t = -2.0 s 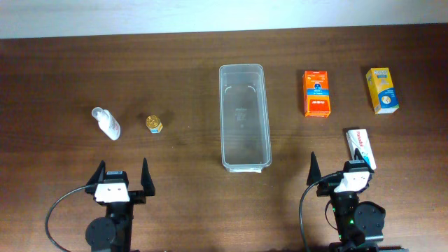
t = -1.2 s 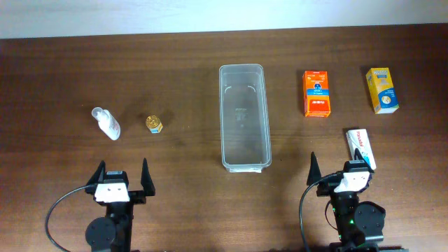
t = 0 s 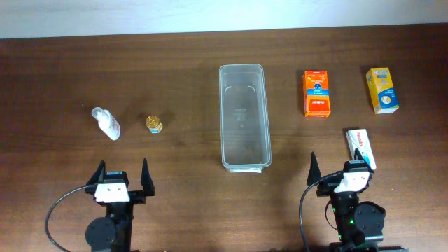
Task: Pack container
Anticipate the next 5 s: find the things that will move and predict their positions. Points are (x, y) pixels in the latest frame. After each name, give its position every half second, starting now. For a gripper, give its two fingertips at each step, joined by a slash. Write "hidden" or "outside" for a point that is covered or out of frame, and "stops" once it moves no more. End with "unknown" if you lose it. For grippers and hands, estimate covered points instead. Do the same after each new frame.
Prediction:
robot's right gripper: (314, 153)/(350, 151) (314, 153)/(350, 151) (314, 153)/(350, 151) (313, 153)/(350, 150) (309, 150)/(347, 142) (320, 121)/(363, 112) (313, 85)/(351, 76) (312, 76)/(347, 72) (315, 75)/(348, 74) (304, 86)/(334, 87) (301, 91)/(330, 91)

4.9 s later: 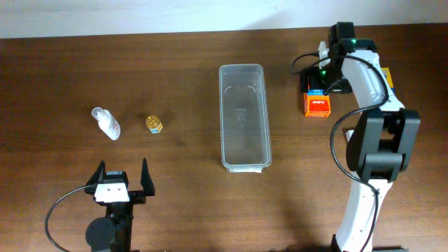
orange box: (316, 94) (316, 94) (316, 94) (316, 94) (317, 94) (318, 94) (318, 81) (298, 73) (264, 75) (248, 82) (244, 93)
robot's right gripper: (302, 89)/(331, 90) (302, 93)/(331, 94) (301, 94)/(330, 95) (300, 97)/(329, 98) (303, 98)/(325, 99) (306, 98)/(323, 98) (305, 85)/(323, 87) (276, 66)/(296, 67) (237, 80)/(258, 79) (233, 86)/(255, 85) (231, 93)/(252, 92)

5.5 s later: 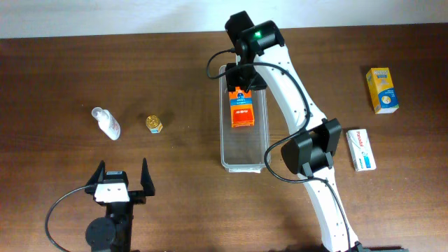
robot's right gripper: (232, 90)/(250, 89) (241, 100)/(247, 99) (248, 99)/(249, 99) (250, 98)/(250, 98) (251, 101)/(251, 101) (248, 102)/(248, 102) (249, 101)/(249, 101) (246, 101)/(246, 101) (244, 102)/(244, 102) (243, 102)/(243, 102) (241, 94)/(245, 93)

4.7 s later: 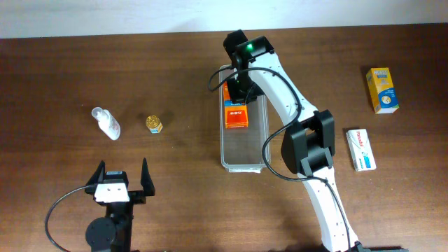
yellow and blue box: (382, 90) (382, 90) (382, 90) (382, 90) (382, 90) (382, 90) (382, 90) (381, 90) (380, 91) (379, 87) (378, 78)
robot's right gripper: (243, 102)/(243, 102) (241, 88)/(253, 86) (302, 44)/(335, 45) (376, 66)/(410, 71) (379, 73)/(413, 74) (367, 89)/(398, 89) (364, 93)/(393, 92) (363, 94)/(391, 94) (368, 97)/(386, 98) (369, 97)/(384, 98) (367, 87)/(381, 91)

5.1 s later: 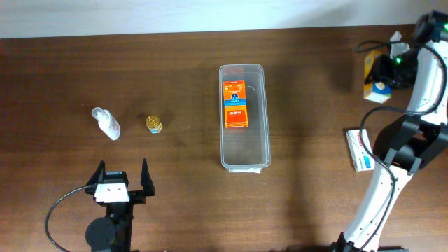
yellow and blue box: (377, 76) (312, 61) (246, 73) (247, 80) (246, 87) (243, 92) (241, 94) (239, 96) (237, 98) (235, 100) (234, 102)
robot's right gripper: (364, 81)/(379, 85) (290, 64)/(303, 66) (236, 81)/(250, 81) (236, 89)/(252, 88) (230, 97)/(246, 96) (233, 100)/(248, 99) (232, 102)/(248, 101) (230, 104)/(245, 104) (228, 105)/(243, 105) (224, 106)/(242, 105) (224, 106)/(242, 105)

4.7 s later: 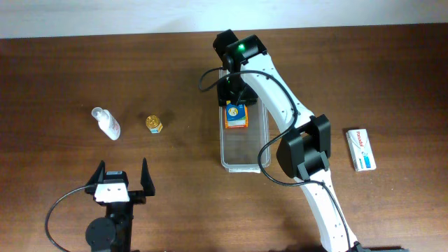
robot's right gripper: (224, 106)/(242, 105) (224, 106)/(242, 105) (222, 102)/(240, 102) (222, 98)/(240, 99) (241, 74)/(260, 76) (308, 41)/(333, 45) (358, 102)/(397, 108) (361, 147)/(394, 150) (352, 143)/(385, 142) (346, 145)/(377, 142) (342, 153)/(372, 151)

